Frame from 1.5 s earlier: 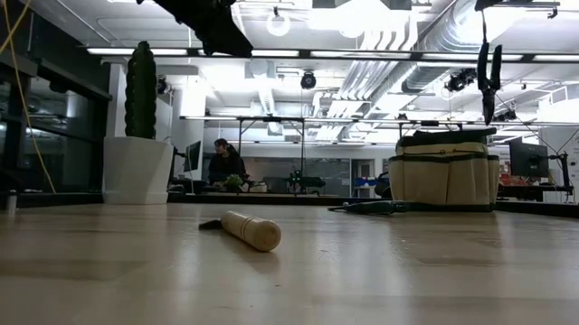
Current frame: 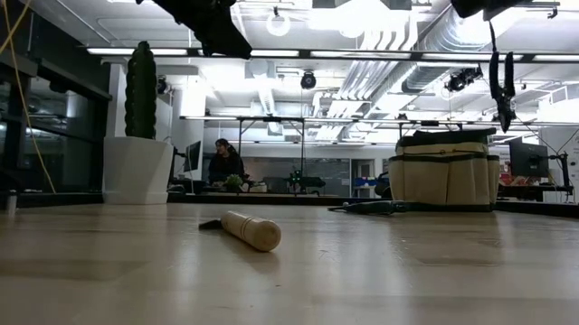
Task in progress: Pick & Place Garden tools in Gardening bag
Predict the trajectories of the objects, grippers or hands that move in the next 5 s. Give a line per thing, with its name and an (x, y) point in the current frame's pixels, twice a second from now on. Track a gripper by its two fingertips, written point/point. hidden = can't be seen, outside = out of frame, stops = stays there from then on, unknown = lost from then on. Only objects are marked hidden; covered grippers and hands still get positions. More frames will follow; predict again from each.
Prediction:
black-handled garden snips: (503, 89) (496, 102) (489, 114) (487, 125) (487, 131) (485, 134) (486, 136) (486, 139) (485, 142) (480, 144) (477, 147)
robot's right gripper: (485, 20)/(486, 20) (479, 38)/(479, 38) (472, 48)/(472, 47) (479, 58)/(479, 58) (475, 68)/(476, 67) (463, 71)/(463, 70) (461, 76)/(461, 76) (466, 77)/(466, 77) (474, 82)/(474, 82) (464, 83)/(464, 83) (450, 96)/(450, 96)

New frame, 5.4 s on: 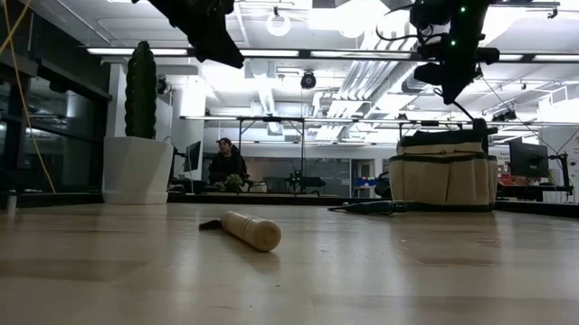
robot's left gripper: (241, 67)/(242, 62) (238, 71)/(239, 66) (237, 72)/(238, 68) (235, 73)/(237, 69) (235, 74)/(237, 70) (233, 75)/(235, 72) (228, 79)/(230, 75) (230, 78)/(232, 74) (231, 77)/(233, 73) (231, 77)/(233, 73) (238, 79)/(238, 75)
robot's right gripper: (449, 104)/(449, 104) (455, 111)/(455, 111) (452, 109)/(452, 109) (451, 116)/(452, 115) (444, 105)/(454, 101) (451, 96)/(462, 93) (478, 100)/(478, 100) (489, 114)/(489, 114) (491, 117)/(491, 116) (483, 116)/(484, 116) (473, 102)/(473, 102)

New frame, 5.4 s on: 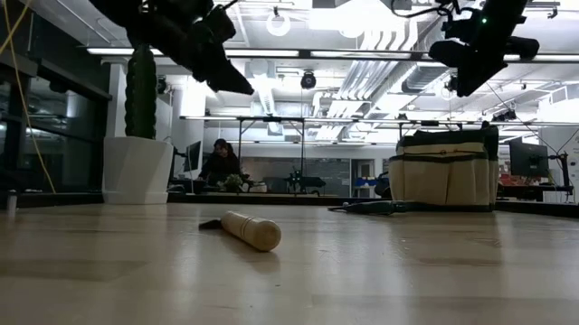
dark green pruning shears: (375, 208) (375, 208) (375, 208) (375, 208) (375, 208) (375, 208) (375, 208) (375, 208) (350, 157) (326, 107) (310, 63)
robot's left gripper: (253, 91)/(251, 88) (255, 103)/(254, 101) (249, 110)/(248, 108) (250, 110)/(248, 108) (249, 110)/(248, 108) (248, 112)/(246, 110) (247, 112)/(246, 110) (247, 112)/(246, 110) (247, 112)/(246, 110) (253, 104)/(251, 100) (265, 82)/(261, 76)
robot's right gripper: (462, 96)/(467, 95) (422, 100)/(431, 103) (409, 157)/(419, 157) (383, 190)/(394, 189) (360, 186)/(379, 186) (360, 192)/(379, 193) (360, 213)/(379, 211) (366, 212)/(372, 211) (352, 190)/(355, 190) (322, 106)/(324, 108) (298, 51)/(299, 53)

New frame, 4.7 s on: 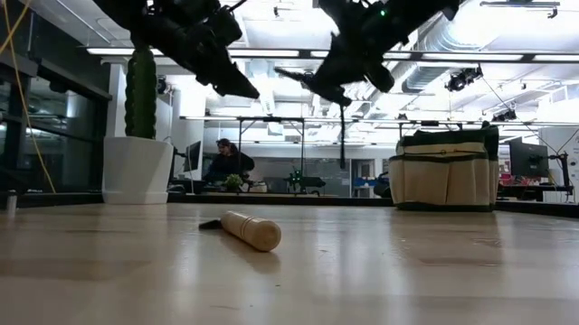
dark green pruning shears: (317, 87) (305, 47) (294, 8) (289, 0) (287, 0) (287, 0) (288, 0) (290, 0) (293, 1) (293, 2) (284, 2)
robot's left gripper: (258, 96)/(255, 91) (270, 69)/(267, 63) (274, 60)/(271, 54) (278, 53)/(275, 49) (281, 56)/(280, 55) (283, 46)/(281, 43) (283, 43)/(282, 43) (286, 25)/(286, 25) outside outside outside
robot's right gripper: (314, 83)/(316, 85) (289, 23)/(290, 26) outside outside outside outside outside outside outside outside outside

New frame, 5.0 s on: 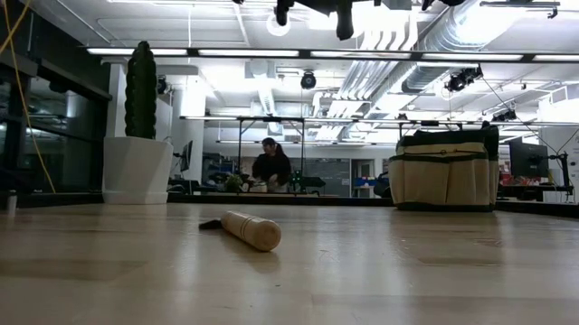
dark green pruning shears: (284, 2) (283, 2) (278, 2) (271, 1) (284, 49) (295, 67) (283, 65) (286, 71) (273, 72) (278, 74) (287, 74)
robot's right gripper: outside outside outside/(288, 8) (285, 9)/(289, 20) (286, 19)/(291, 29) (285, 14)/(289, 25) outside/(288, 11) outside outside outside outside

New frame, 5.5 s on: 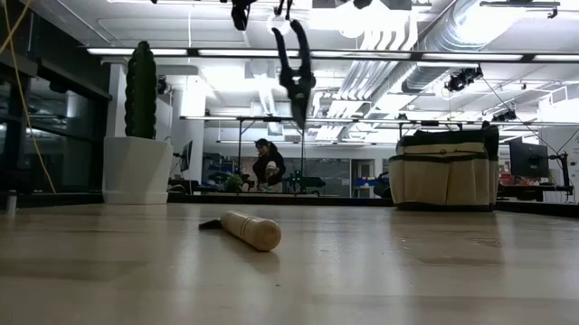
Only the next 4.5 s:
dark green pruning shears: (296, 74) (297, 74) (294, 74) (275, 74) (276, 77) (277, 81) (281, 85) (289, 91) (303, 89) (328, 90)
robot's right gripper: outside outside outside outside/(277, 1) outside outside outside outside outside (312, 7)/(312, 7)

